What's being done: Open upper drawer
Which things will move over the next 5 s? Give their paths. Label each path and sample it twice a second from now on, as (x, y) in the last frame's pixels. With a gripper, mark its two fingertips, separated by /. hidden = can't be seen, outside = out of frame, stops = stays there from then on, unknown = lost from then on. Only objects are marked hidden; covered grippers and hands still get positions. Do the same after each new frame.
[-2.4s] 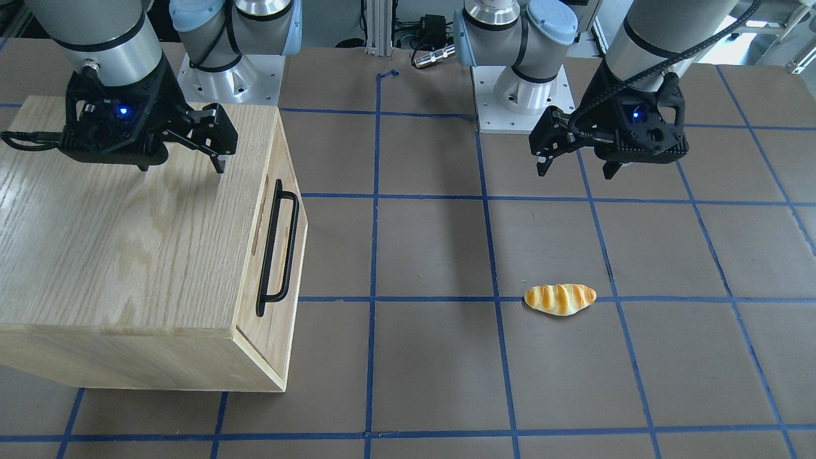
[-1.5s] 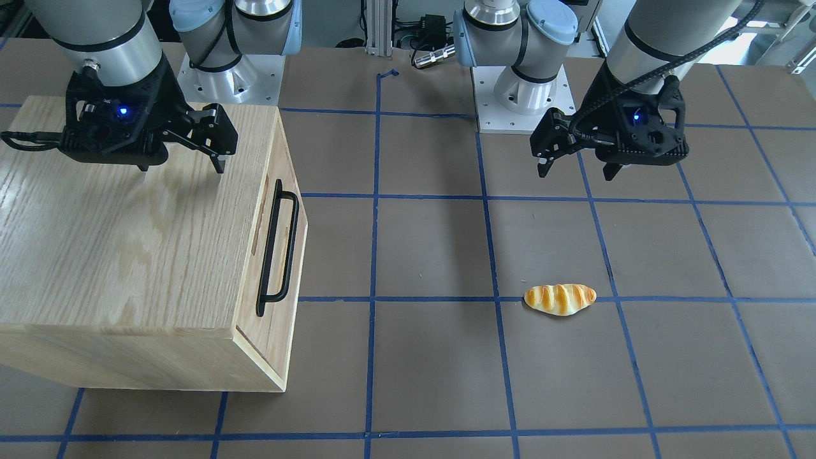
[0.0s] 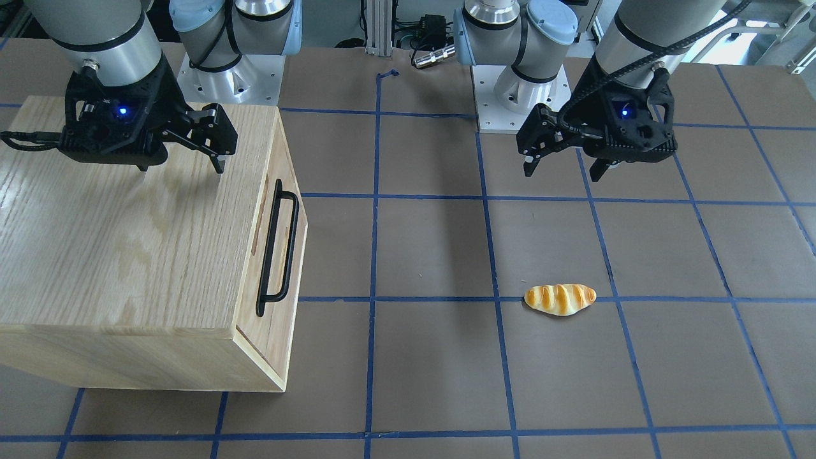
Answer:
robot's left gripper: (568, 176)/(506, 173) (491, 188)/(430, 185) (431, 208)/(371, 205) (386, 227)/(328, 221) (357, 235)/(299, 229) (347, 238)/(290, 232) (347, 240)/(291, 234) (347, 241)/(292, 236) (345, 243)/(289, 238) (351, 247)/(295, 242) (354, 246)/(299, 242)

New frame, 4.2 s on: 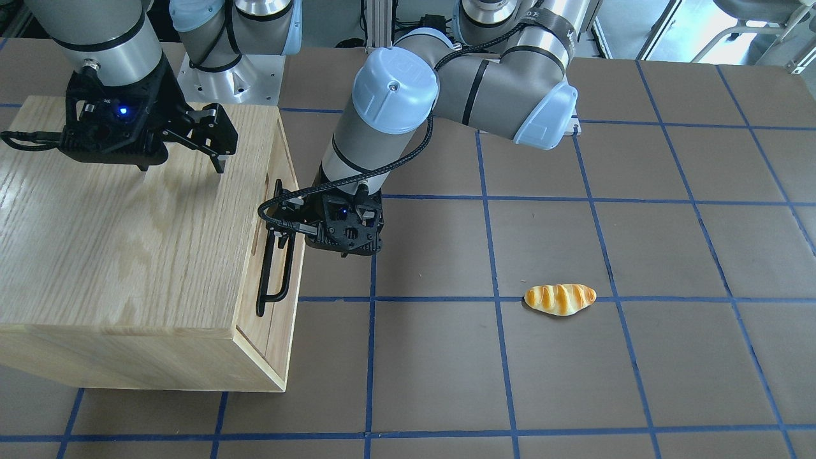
wooden upper drawer with black handle: (265, 235) (267, 235) (269, 235) (273, 235) (276, 236) (279, 236) (280, 237) (282, 237) (284, 237) (288, 238) (292, 239)
robot's left gripper: (346, 245)/(290, 240) (353, 247)/(297, 243) (355, 244)/(300, 241) (359, 243)/(304, 239) (366, 243)/(311, 239) (377, 245)/(322, 241) (379, 244)/(324, 240) (386, 247)/(330, 243) (388, 248)/(333, 244) (400, 251)/(344, 248) (409, 251)/(354, 247)

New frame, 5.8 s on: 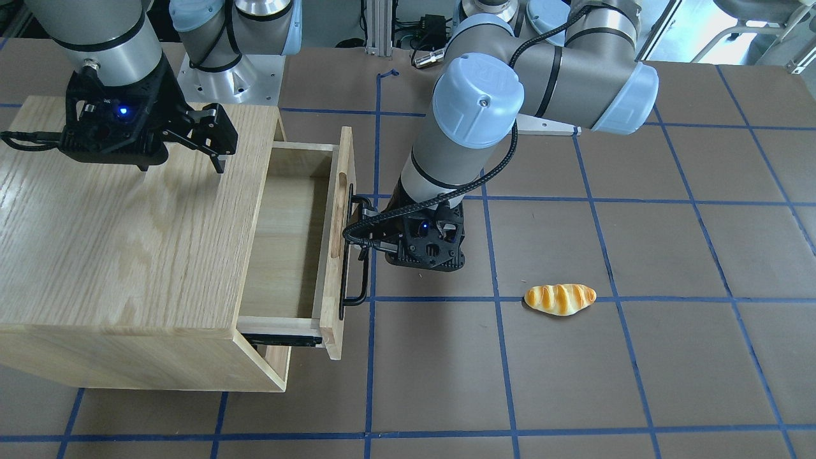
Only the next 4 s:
robot's left gripper: (423, 255)/(367, 250) (433, 257)/(378, 253) (439, 257)/(384, 253) (441, 258)/(386, 253) (452, 258)/(396, 254) (454, 257)/(397, 252) (465, 254)/(408, 248) (527, 218)/(465, 213) (604, 181)/(538, 178)

